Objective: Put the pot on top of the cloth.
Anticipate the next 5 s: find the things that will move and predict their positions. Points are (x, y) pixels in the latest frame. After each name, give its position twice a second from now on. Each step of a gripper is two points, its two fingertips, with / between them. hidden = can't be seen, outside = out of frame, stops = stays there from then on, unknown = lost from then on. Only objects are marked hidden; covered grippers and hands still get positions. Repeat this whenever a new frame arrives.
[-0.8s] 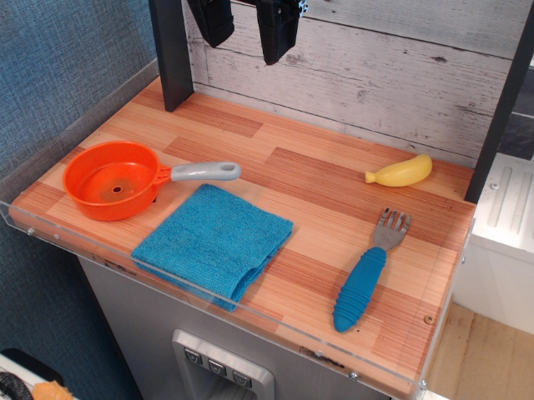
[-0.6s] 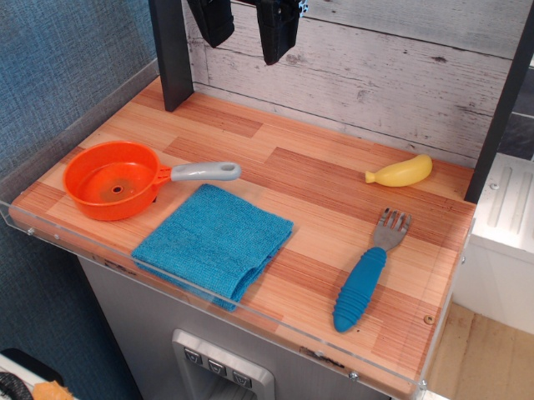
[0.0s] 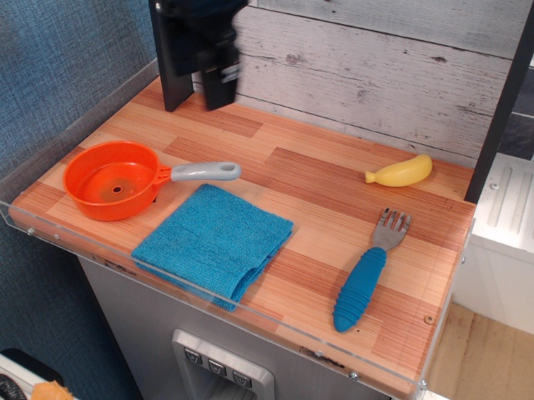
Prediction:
orange pot with grey handle: (127, 179) (127, 179) (127, 179) (127, 179) (118, 173) (113, 165) (155, 164) (192, 187) (211, 213) (219, 225) (219, 226)
black robot gripper: (187, 73)/(219, 107) (170, 110)/(166, 140) (179, 141)/(177, 165) (189, 172)/(188, 190) (182, 169)/(181, 185) (177, 156)/(178, 171) (218, 152)/(225, 168) (261, 174)/(271, 189) (273, 194)/(285, 209) (274, 206)/(286, 222) (240, 172)/(255, 194)

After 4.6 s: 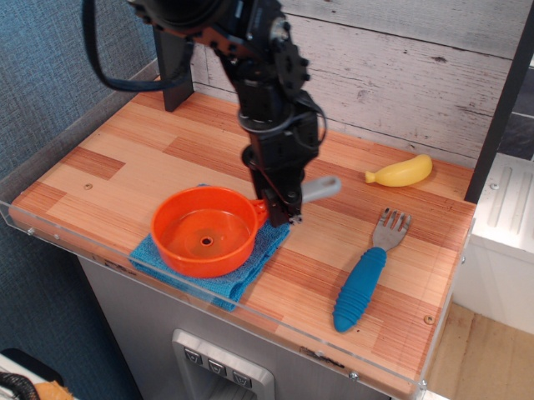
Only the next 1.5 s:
black robot gripper: (273, 207)/(285, 224) (231, 163)/(248, 186) (190, 120)/(212, 148) (148, 77)/(175, 110)

